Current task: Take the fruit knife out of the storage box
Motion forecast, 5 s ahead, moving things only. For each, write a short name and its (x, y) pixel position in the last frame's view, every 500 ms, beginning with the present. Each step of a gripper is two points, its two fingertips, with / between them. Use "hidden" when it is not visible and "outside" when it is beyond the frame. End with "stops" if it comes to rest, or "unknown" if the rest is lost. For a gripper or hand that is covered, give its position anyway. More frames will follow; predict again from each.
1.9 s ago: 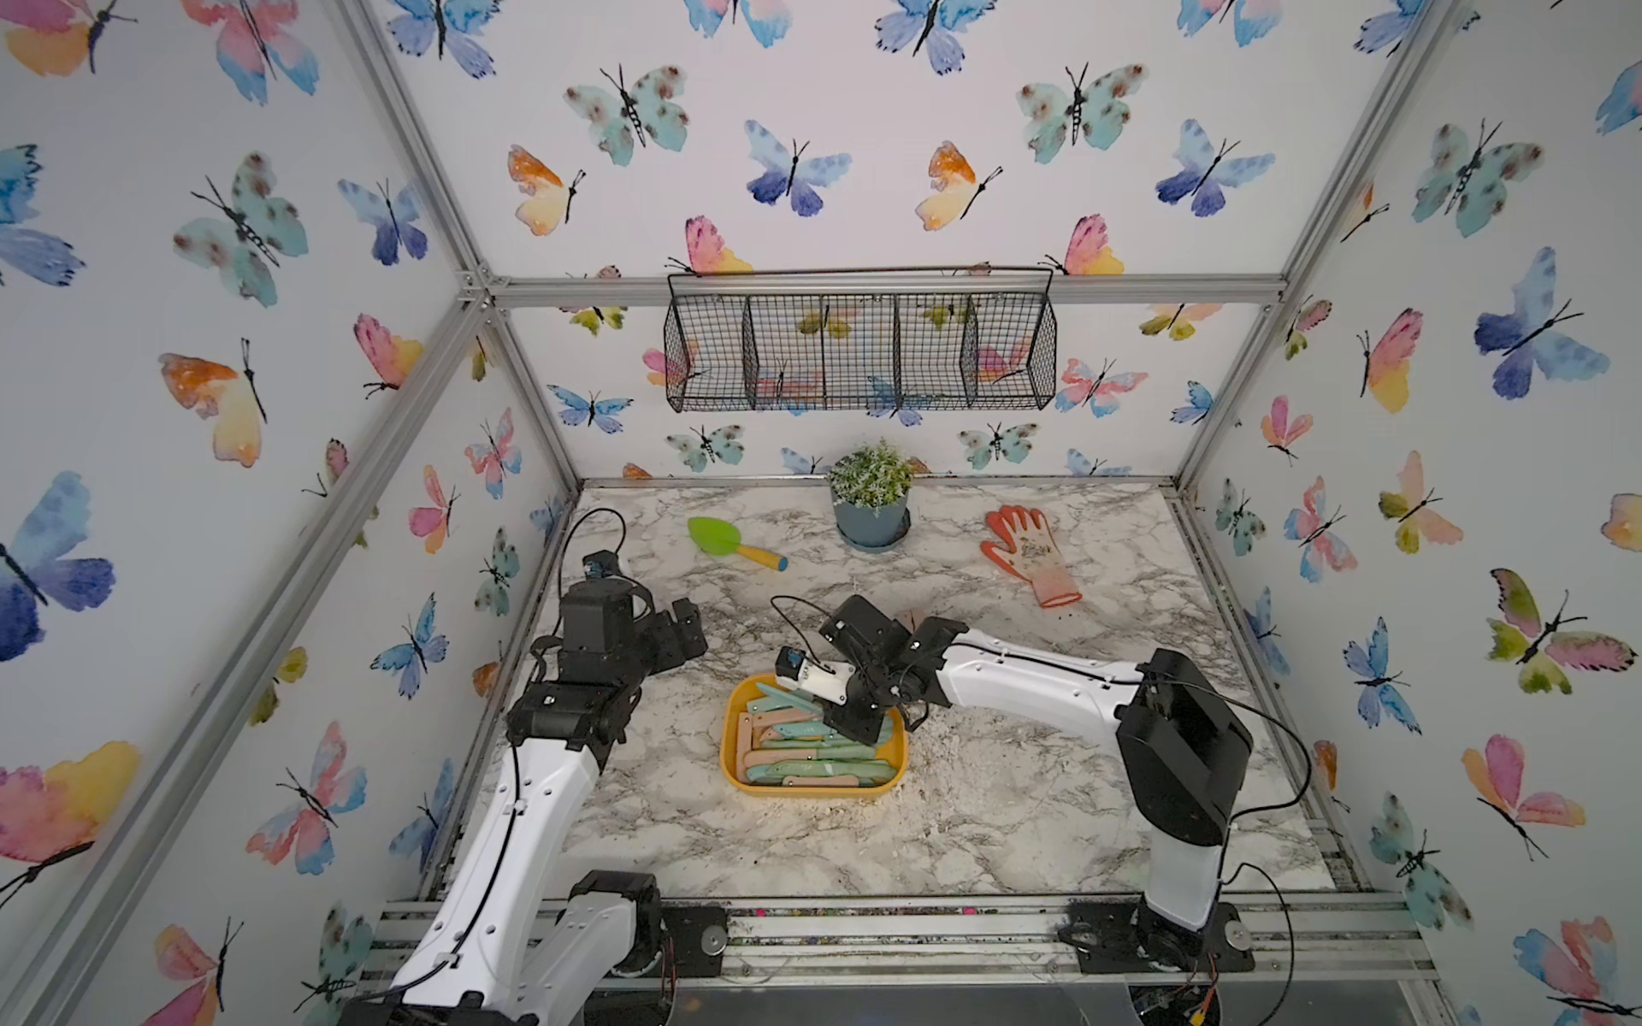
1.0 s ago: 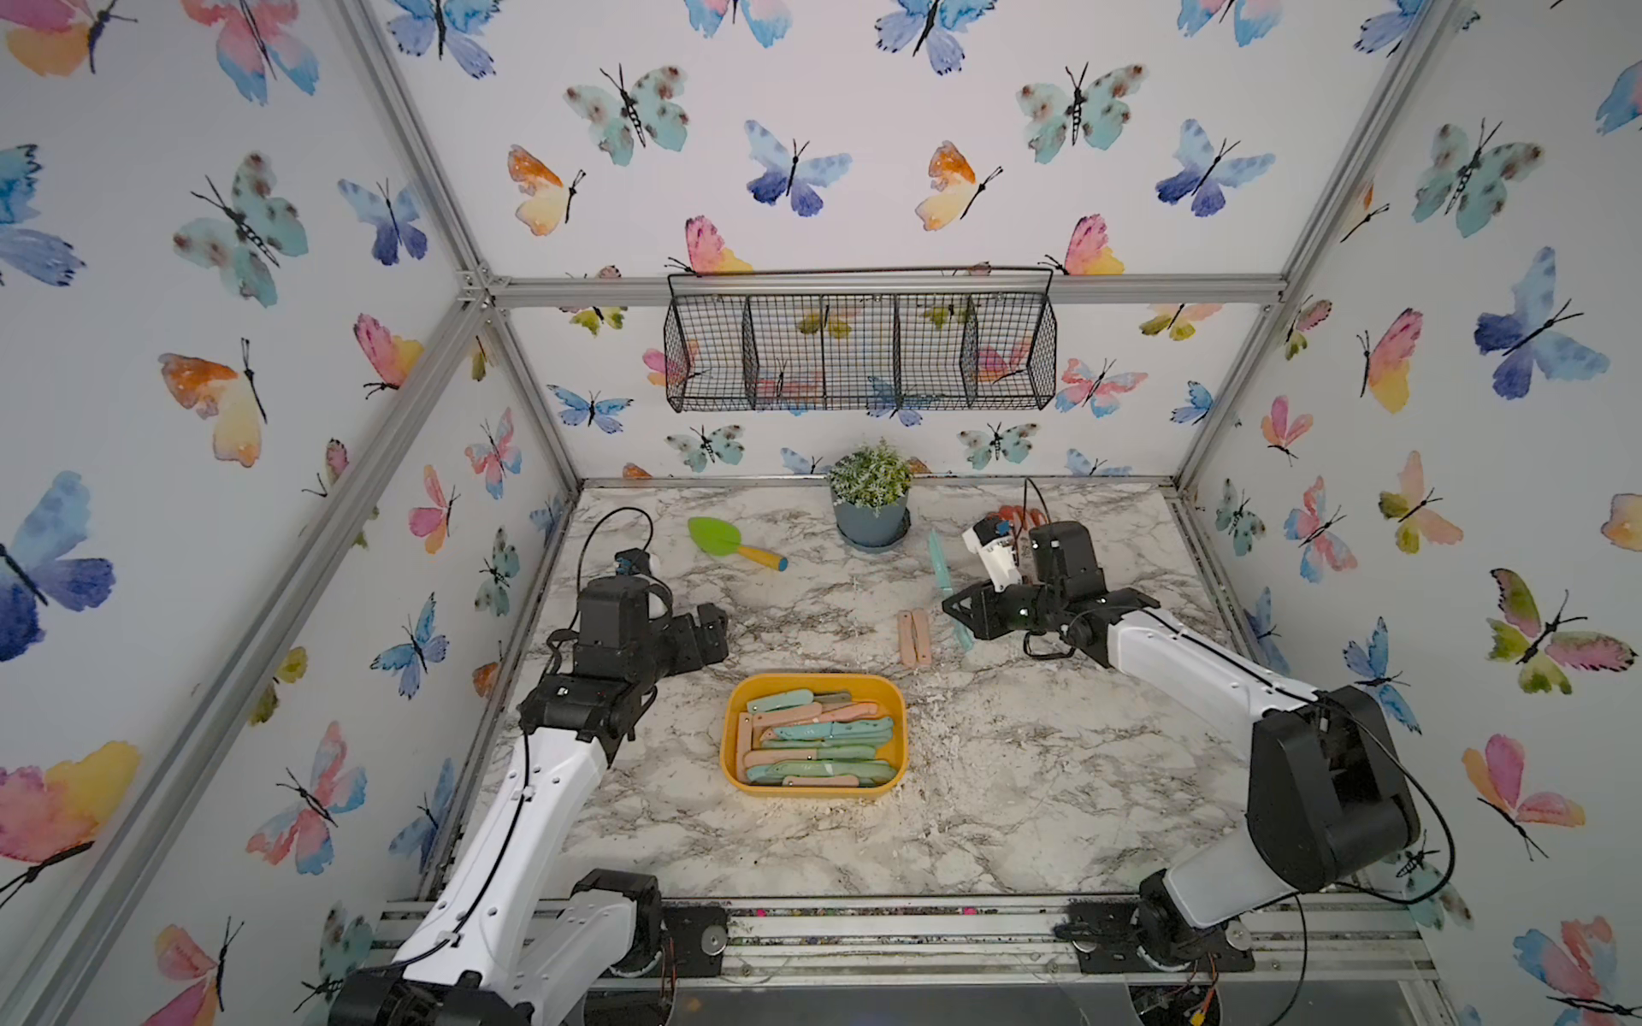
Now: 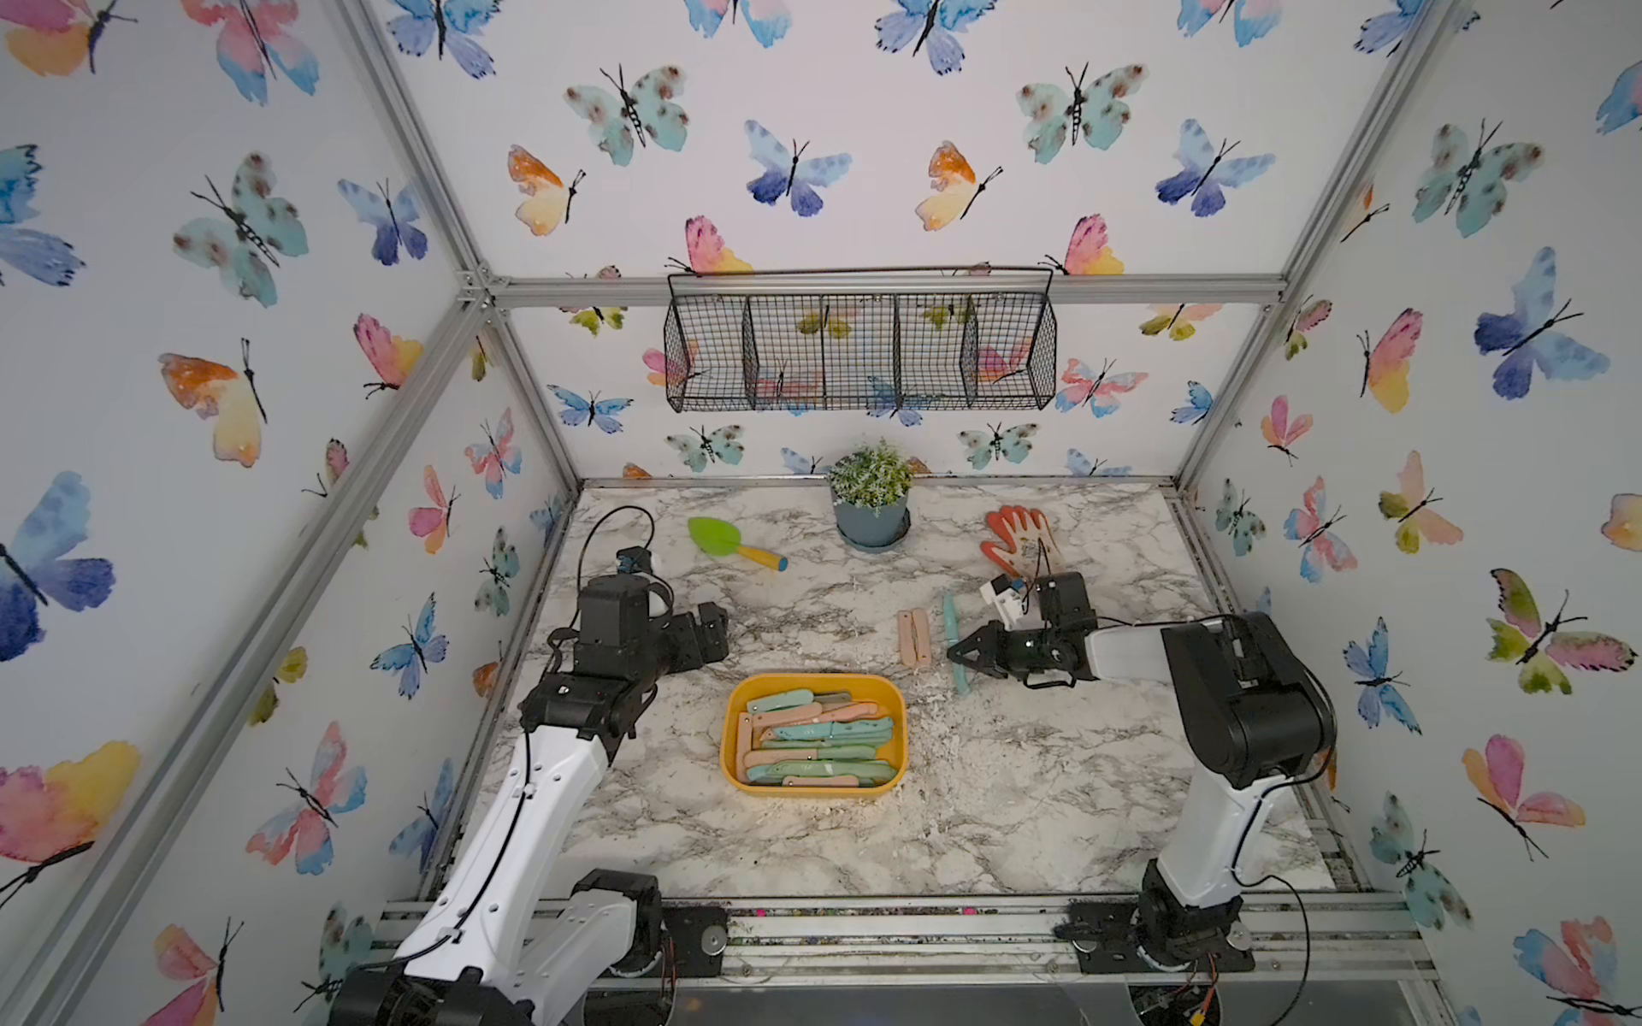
robot's right gripper: (948, 653)/(951, 654) (946, 658)/(949, 660) (942, 651)/(945, 653) (938, 650)/(941, 652) (931, 652)/(933, 654) (934, 650)/(937, 652) (932, 645)/(940, 652) (941, 642)/(951, 647) (905, 597)/(921, 587) (839, 669)/(862, 630) (824, 739)/(834, 700)

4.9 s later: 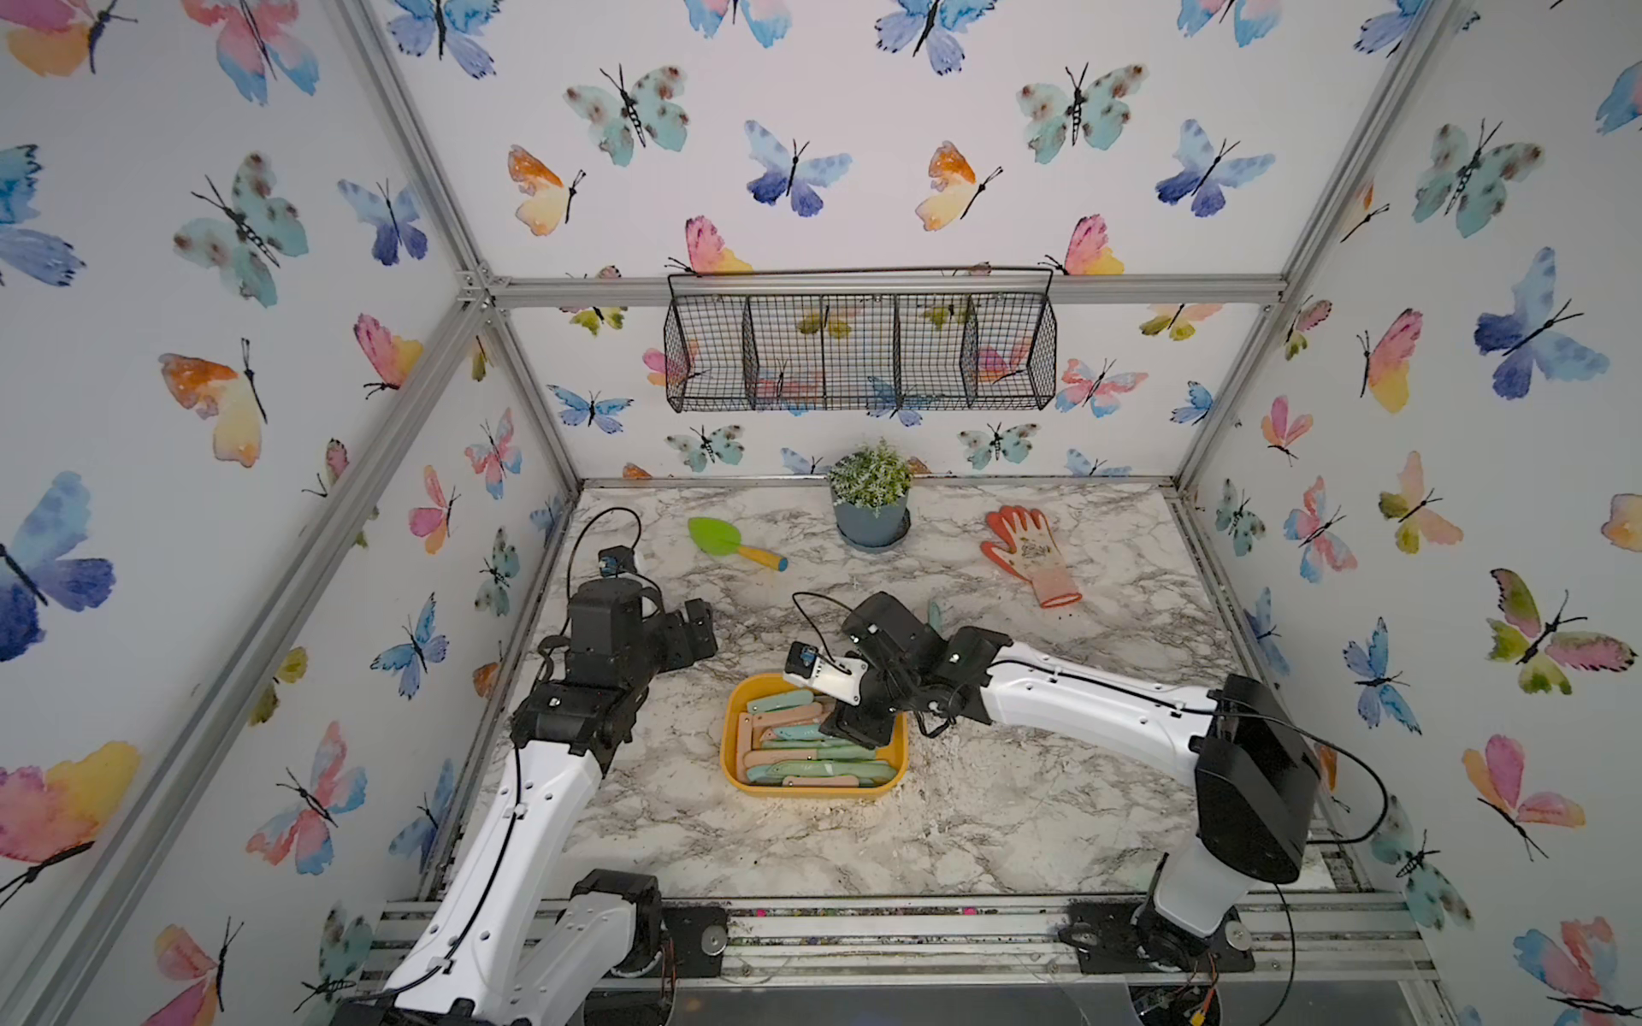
robot's right gripper: (821, 730)/(833, 690) (836, 742)/(844, 712) (835, 741)/(843, 714) (832, 741)/(838, 718) (829, 738)/(832, 724) (824, 726)/(828, 714) (823, 734)/(831, 711) (817, 743)/(826, 717) stops

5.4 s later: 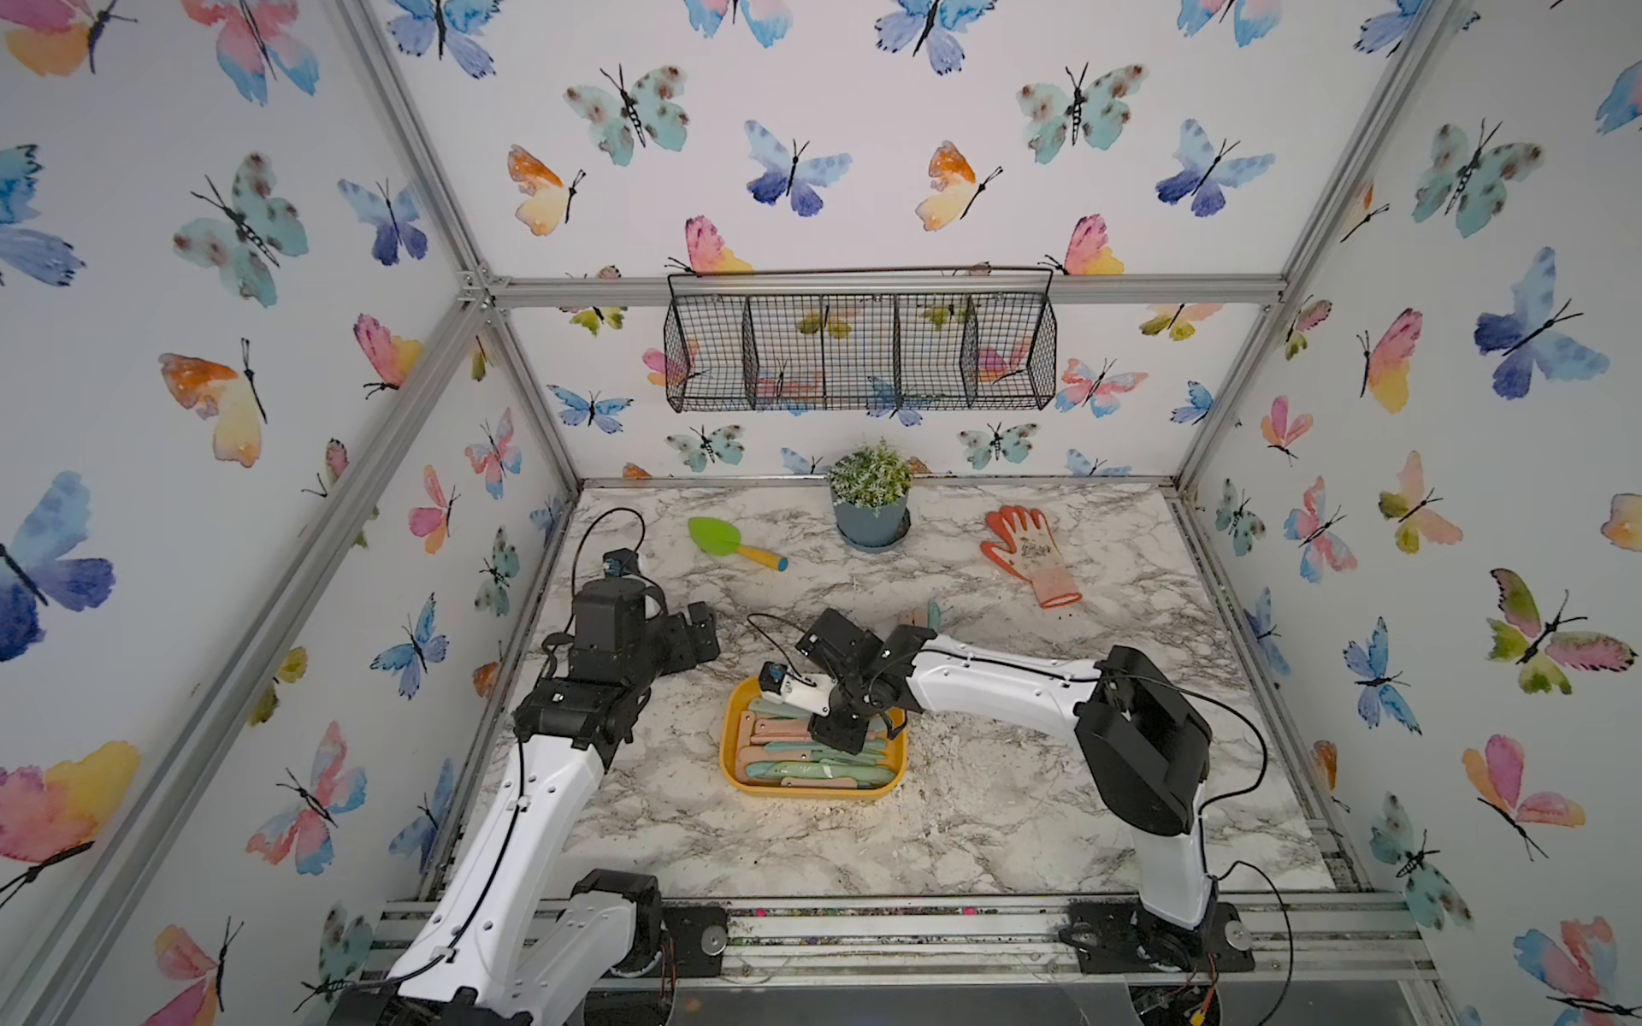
pink fruit knife: (818, 726) (818, 728) (818, 727) (816, 719) (835, 679) (904, 624) (963, 620) (963, 636) (954, 648) stops
robot's right gripper: (813, 737)/(820, 716) (818, 745)/(825, 723) (820, 740)/(824, 728) (820, 730)/(823, 722) (830, 701)/(834, 694) (912, 622)/(917, 619) (964, 627)/(968, 627) (956, 644)/(959, 646) stops

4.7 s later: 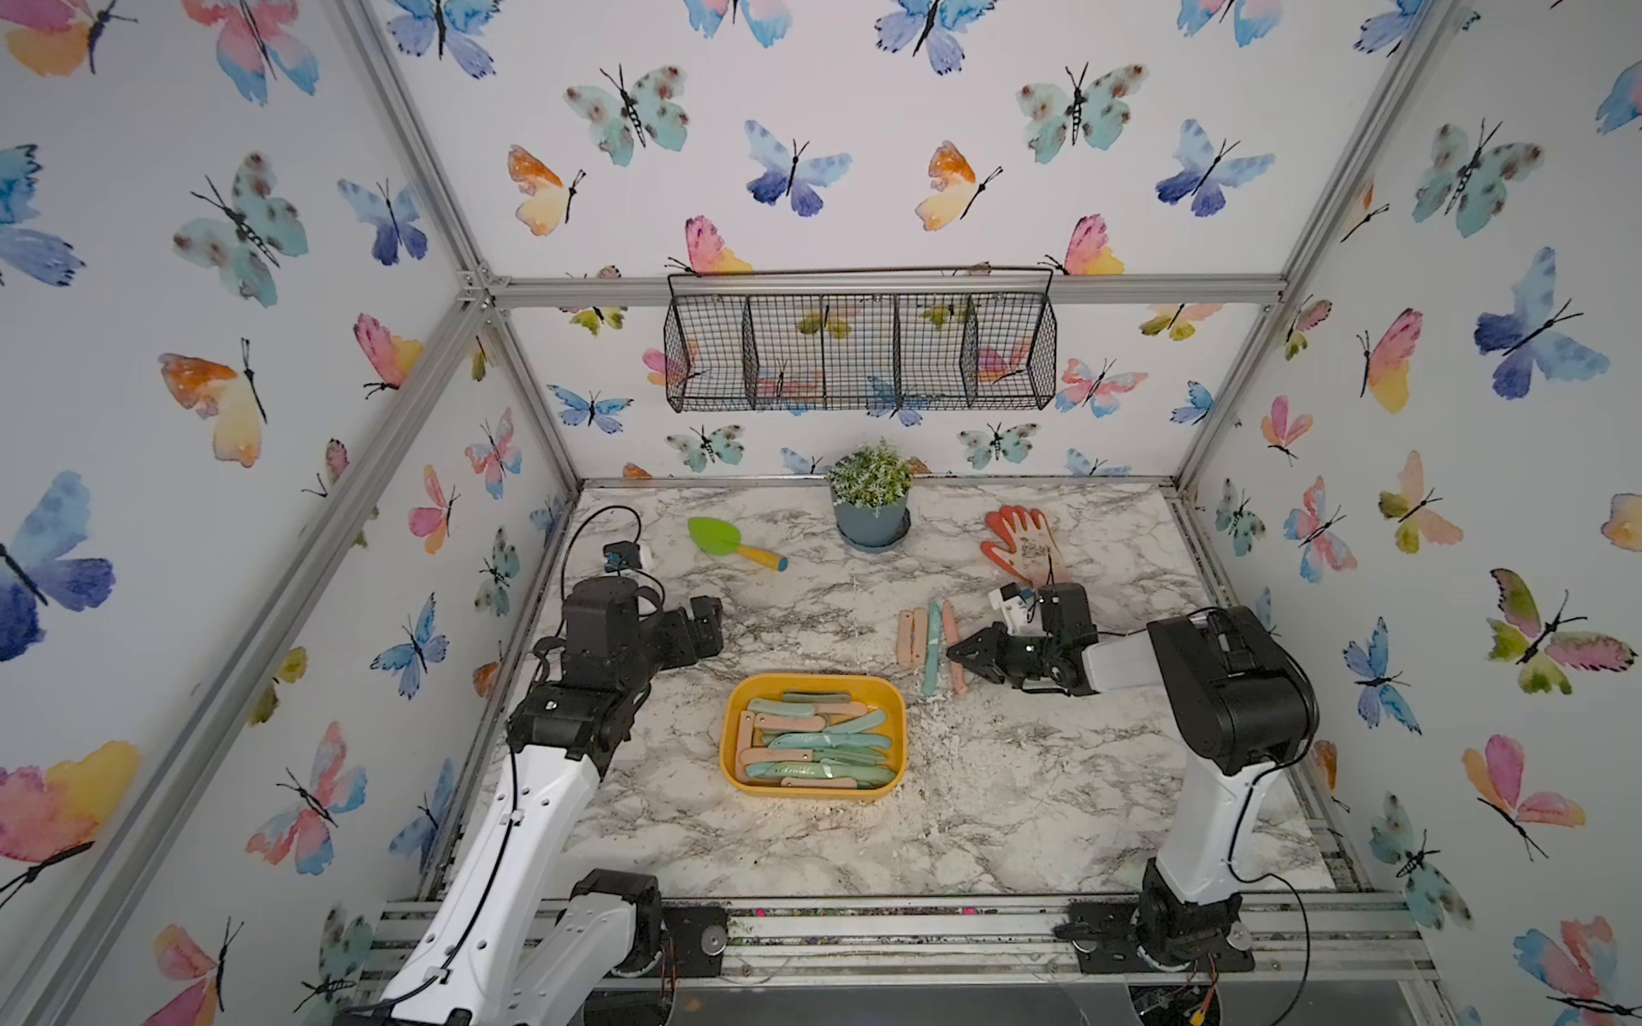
robot's right gripper: (948, 650)/(952, 654) (946, 647)/(952, 653) (949, 643)/(959, 650) (978, 598)/(994, 601) (914, 617)/(933, 599) (833, 695)/(844, 661) (828, 750)/(834, 722) (829, 748)/(836, 724) (822, 744)/(829, 725) stops

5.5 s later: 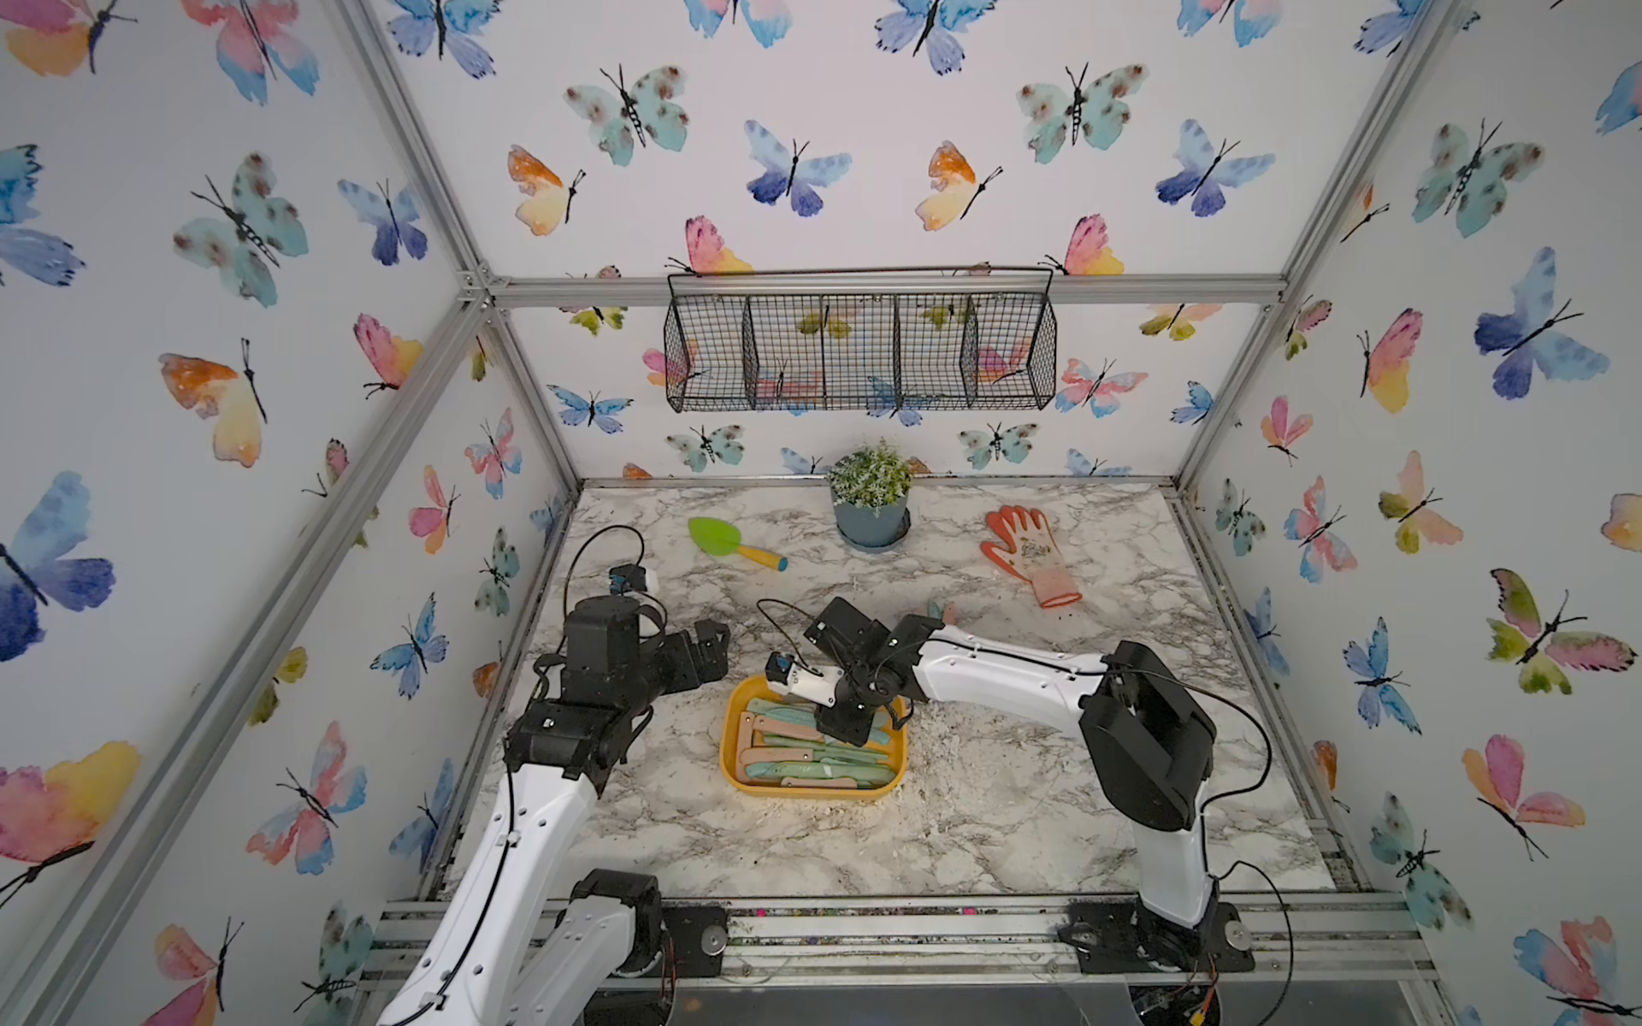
teal fruit knife: (829, 726) (846, 680) (907, 643) (968, 636) (985, 652) (980, 649) (972, 643) stops
robot's left gripper: (659, 644)/(726, 630) (692, 645)/(755, 639) (753, 668)/(814, 677) (750, 666)/(812, 676) (746, 664)/(808, 673) stops
robot's right gripper: (819, 725)/(823, 715) (825, 696)/(830, 687) (889, 629)/(898, 623) (971, 632)/(981, 630) (972, 647)/(983, 646) (968, 643)/(980, 643) (957, 634)/(973, 634) (962, 629)/(973, 629) (957, 624)/(966, 625) stops

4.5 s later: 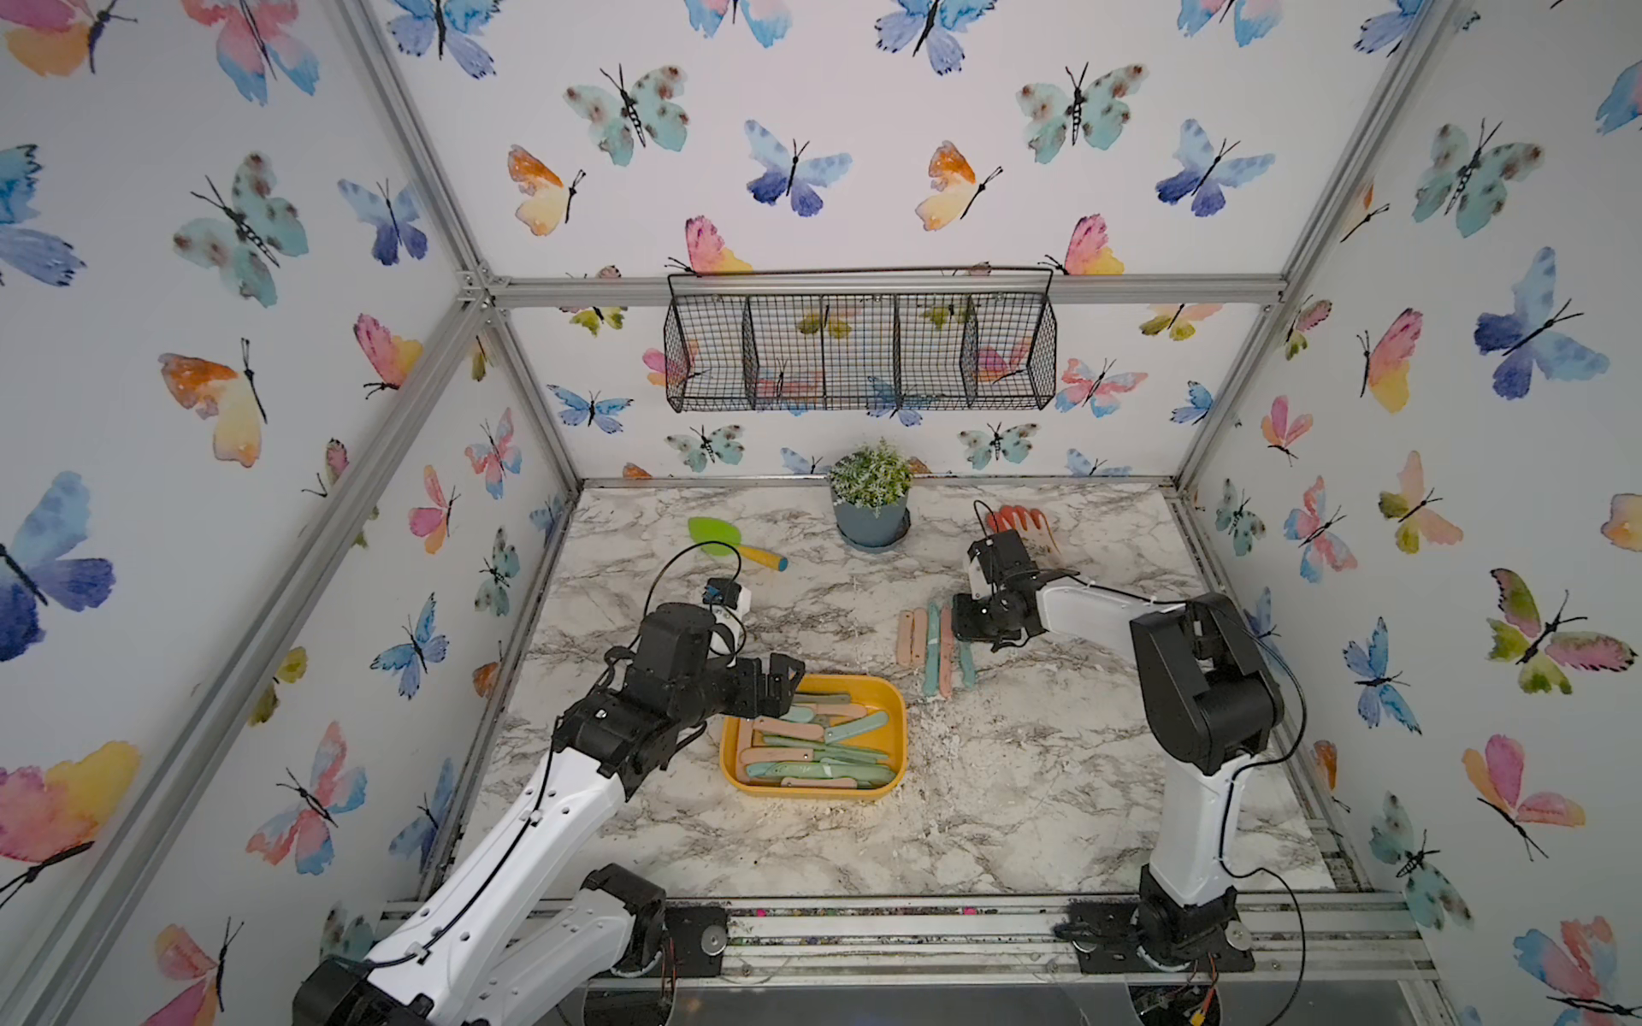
robot's left gripper: (737, 659)/(802, 668) (736, 658)/(800, 667) (734, 657)/(799, 665) (711, 654)/(778, 657) (660, 638)/(731, 629) stops
robot's right gripper: (953, 623)/(962, 623) (950, 622)/(962, 623) (953, 621)/(968, 622) (940, 599)/(957, 595) (841, 671)/(853, 649) (799, 736)/(807, 713) (800, 743)/(808, 720) stops

